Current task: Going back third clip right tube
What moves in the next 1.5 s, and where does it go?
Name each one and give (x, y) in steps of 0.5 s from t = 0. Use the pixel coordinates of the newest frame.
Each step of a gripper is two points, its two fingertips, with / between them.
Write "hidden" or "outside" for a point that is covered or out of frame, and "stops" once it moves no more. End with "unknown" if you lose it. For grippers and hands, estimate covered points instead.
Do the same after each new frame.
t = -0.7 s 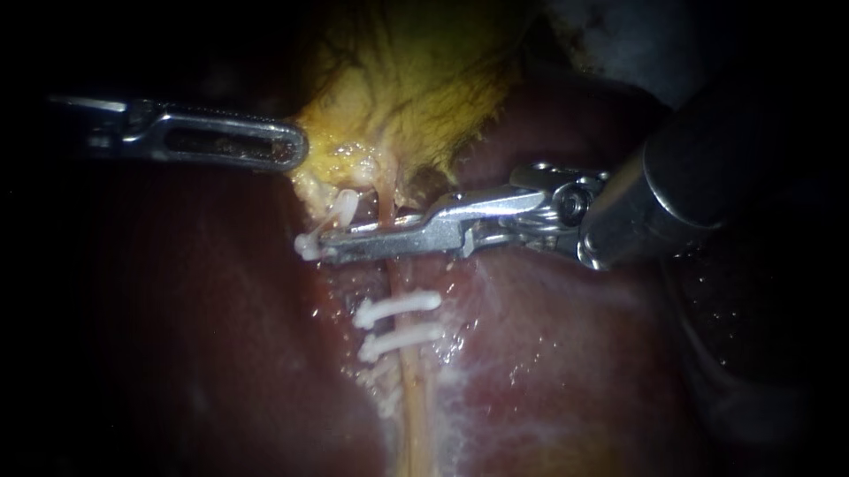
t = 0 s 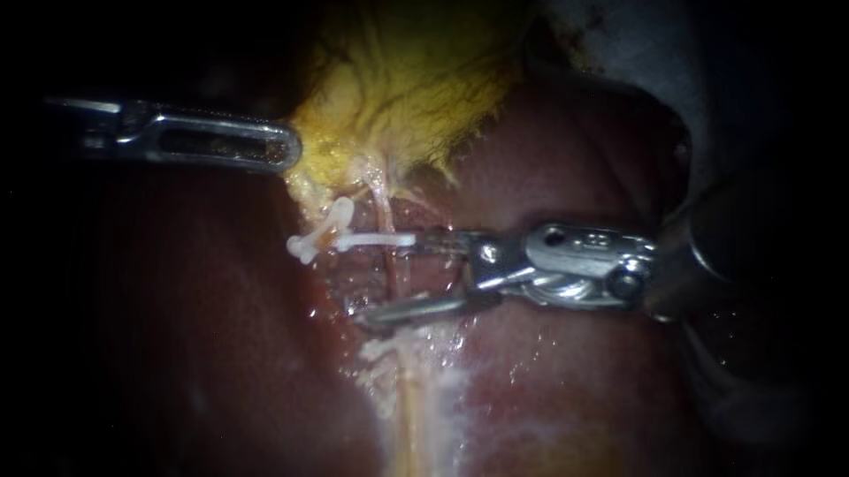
white surgical clip: (373, 241) (374, 238) (391, 240) (414, 241)
yellow-green gallbladder: (401, 85) (401, 85) (413, 84) (431, 82)
left gripper: (300, 150)/(297, 142) (300, 150)/(297, 142) (327, 153)/(324, 145) (365, 158)/(362, 150)
right gripper: (406, 240)/(357, 321) (479, 221)/(475, 312) (526, 214)/(527, 313) (532, 220)/(535, 321)

